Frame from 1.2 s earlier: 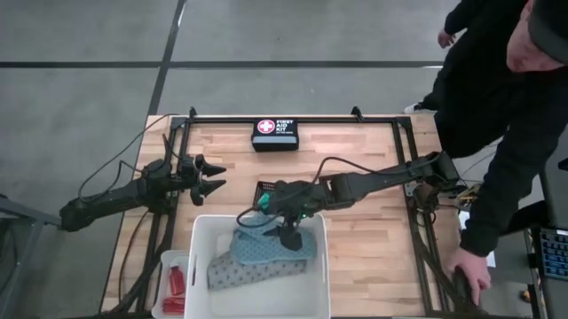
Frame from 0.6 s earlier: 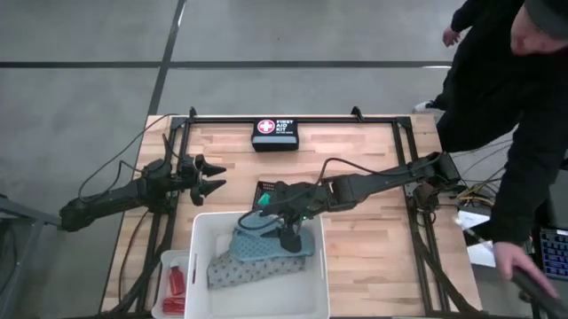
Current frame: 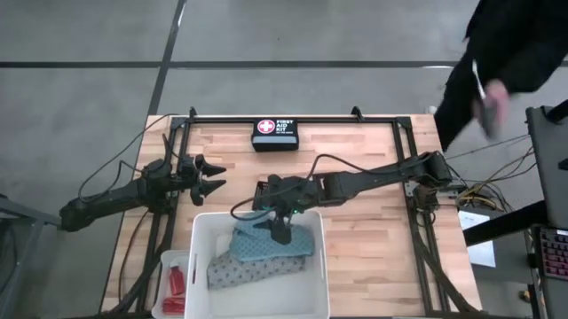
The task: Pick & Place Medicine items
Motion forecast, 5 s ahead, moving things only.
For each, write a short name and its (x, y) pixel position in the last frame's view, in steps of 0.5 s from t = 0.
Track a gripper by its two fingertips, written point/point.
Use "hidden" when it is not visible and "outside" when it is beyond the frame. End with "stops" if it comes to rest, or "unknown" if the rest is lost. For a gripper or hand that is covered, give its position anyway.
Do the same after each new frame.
robot's right gripper: (254, 226)/(254, 208) (257, 234)/(255, 217) (265, 249)/(264, 232) (274, 252)/(272, 235) (274, 245)/(269, 225) (305, 237)/(299, 215) (332, 214)/(329, 192) (344, 162)/(347, 145) (354, 163)/(357, 150) (365, 168)/(367, 157) (361, 177)/(363, 166)

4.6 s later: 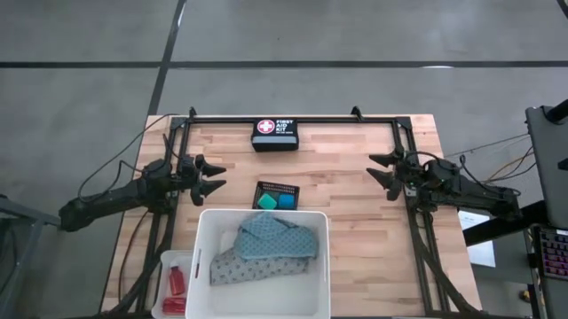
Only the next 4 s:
robot's right gripper: (366, 169)/(368, 158) (360, 179)/(361, 168) stops

